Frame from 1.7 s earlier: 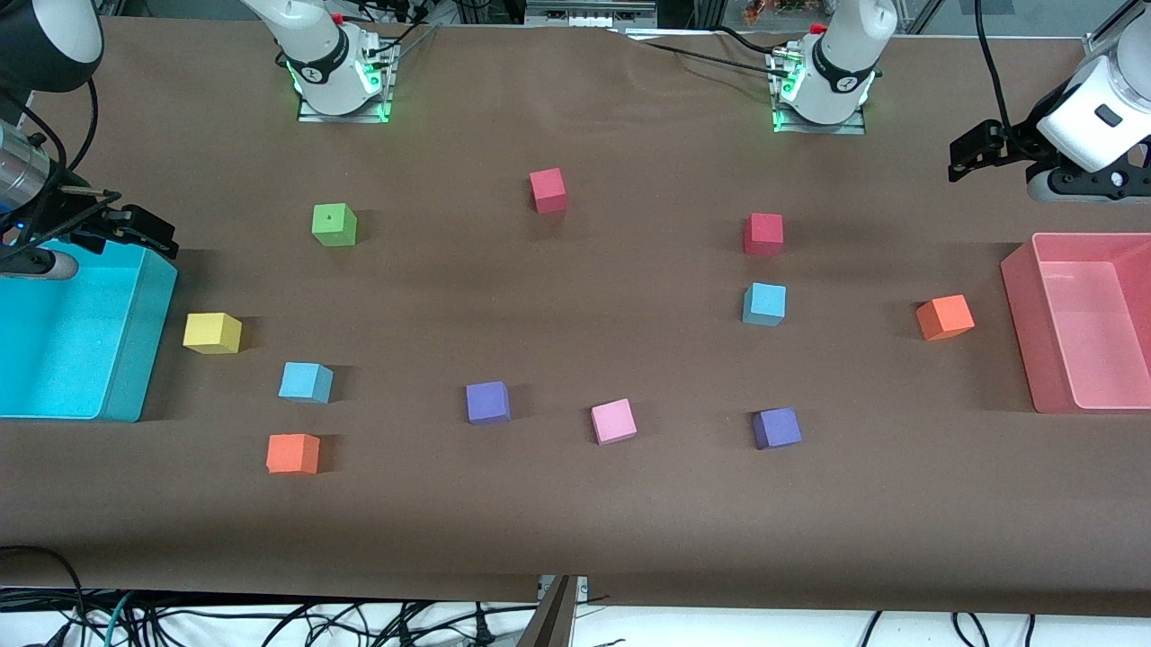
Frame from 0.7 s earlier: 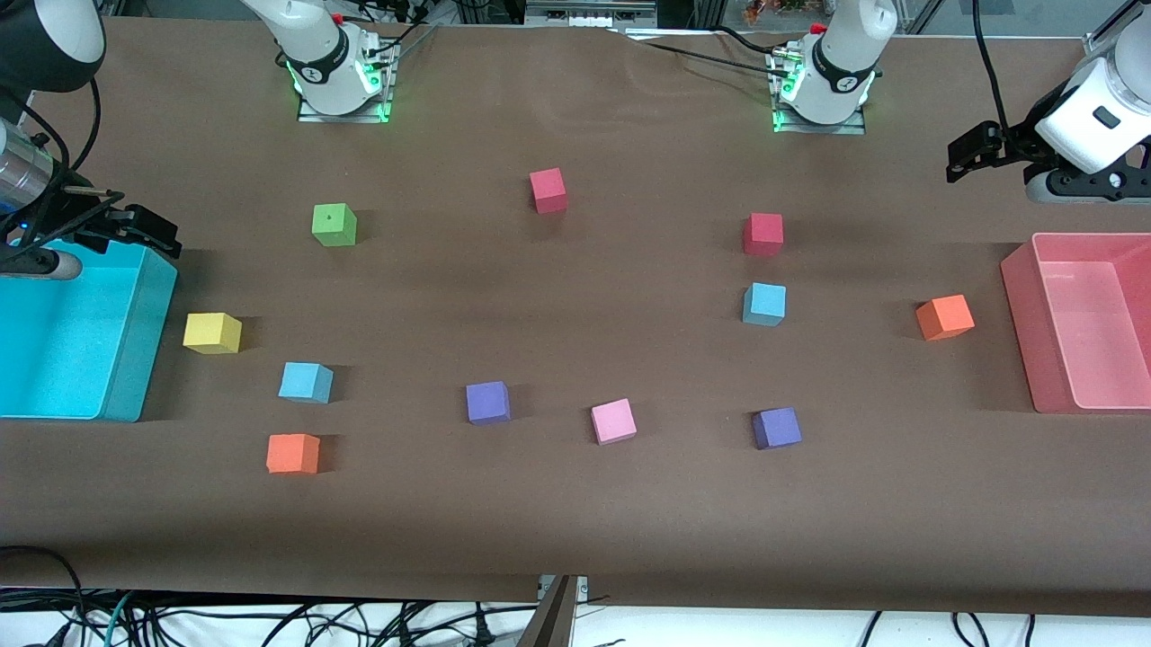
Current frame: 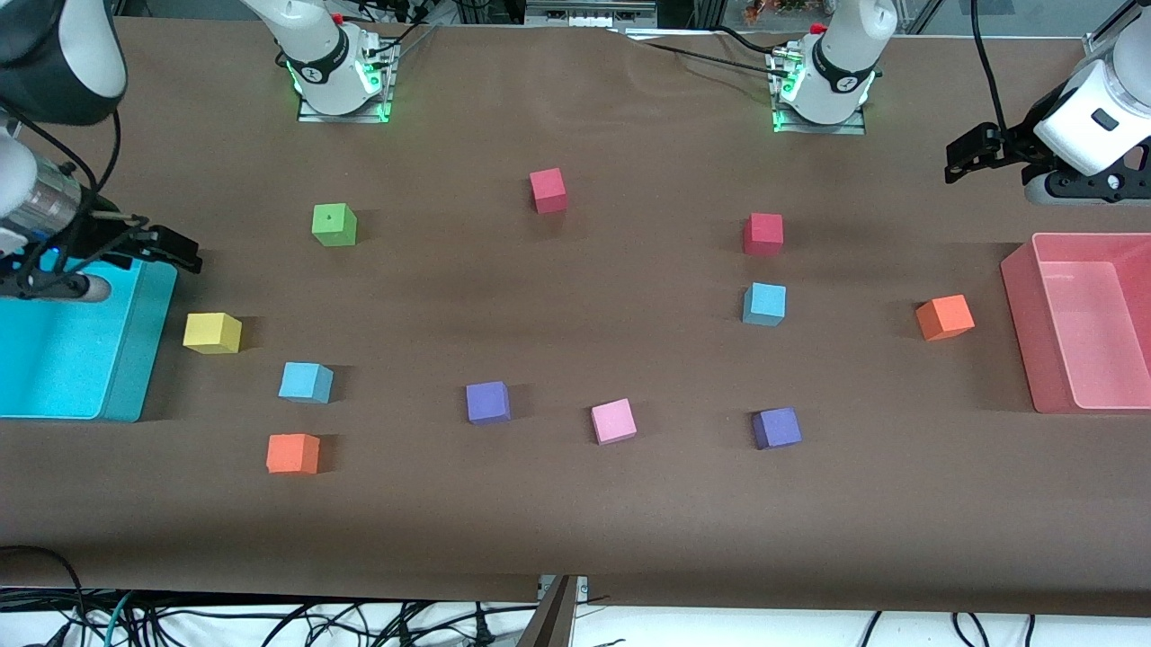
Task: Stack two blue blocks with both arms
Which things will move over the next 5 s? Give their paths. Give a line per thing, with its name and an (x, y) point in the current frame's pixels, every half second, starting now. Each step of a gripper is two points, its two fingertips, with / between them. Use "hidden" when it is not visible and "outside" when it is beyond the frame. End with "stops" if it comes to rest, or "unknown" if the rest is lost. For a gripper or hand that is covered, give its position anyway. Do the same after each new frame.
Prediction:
light blue block: (306, 383) (306, 383) (306, 383) (306, 383) (306, 383) (302, 368) (414, 350) (533, 333) (570, 328) (592, 325) (592, 325)
robot's left gripper: (950, 175)/(1021, 176) (949, 176)/(1020, 176) (948, 176)/(1019, 177) (947, 177)/(1018, 178) (946, 177)/(1017, 177) (946, 177)/(1016, 177) (946, 177)/(1016, 177) (945, 177)/(1016, 177) (899, 205)/(965, 202) (786, 266)/(844, 268) (760, 296)/(810, 298)
robot's right gripper: (132, 263)/(195, 267) (191, 326)/(247, 328) (252, 381)/(302, 381) (281, 386)/(328, 386) (292, 388)/(322, 388) (285, 373)/(316, 373) (388, 336)/(421, 337) (521, 327)/(552, 331) (568, 334)/(597, 336) (569, 330)/(613, 329) (555, 329)/(605, 322)

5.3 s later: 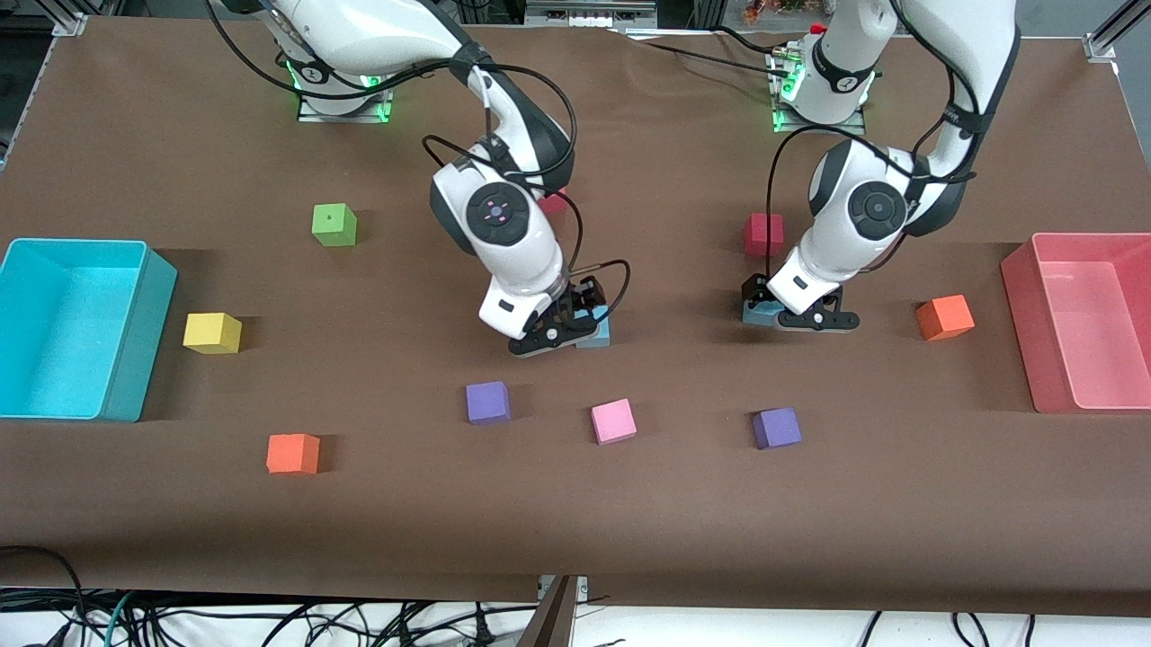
light blue block: (764, 304) (764, 304) (754, 301) (704, 301) (617, 307) hidden hidden hidden hidden (590, 313) (590, 313)
robot's left gripper: (752, 303)/(800, 305) (742, 307)/(787, 309) (748, 308)/(778, 310) (685, 289)/(717, 287) (592, 291)/(622, 286) (580, 312)/(609, 307) (578, 316)/(607, 310) (578, 319)/(606, 313) (563, 322)/(611, 313) (642, 323)/(696, 314) (801, 279)/(860, 274)
robot's right gripper: (537, 328)/(588, 314) (530, 338)/(569, 307) (552, 342)/(582, 306) (559, 344)/(582, 304) (567, 341)/(587, 299) (565, 343)/(585, 301) (565, 343)/(585, 301) (568, 341)/(586, 299) (568, 341)/(586, 298) (564, 336)/(581, 294) (534, 324)/(553, 281)

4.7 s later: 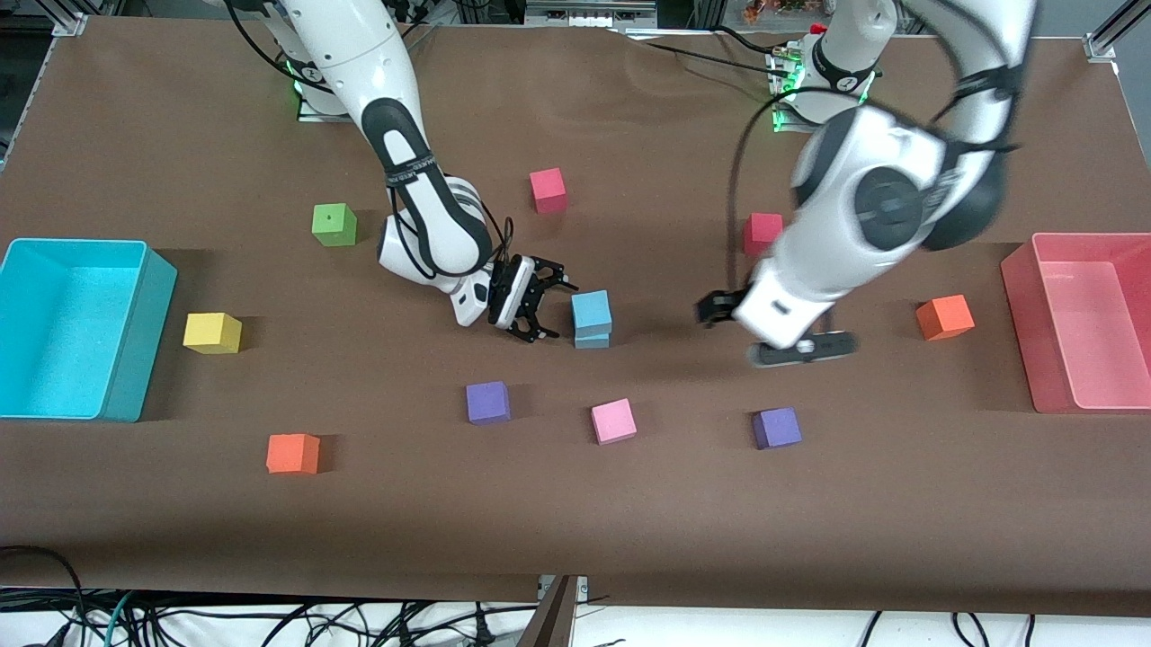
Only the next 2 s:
robot's left gripper: (704, 320)/(761, 314) (832, 245)/(893, 242) (888, 203)/(956, 203) (890, 201)/(957, 201) (910, 201)/(978, 204)
robot's right gripper: (560, 333)/(577, 290) (521, 312)/(538, 268) (455, 280)/(470, 235) (350, 255)/(378, 222) (237, 252)/(287, 242)

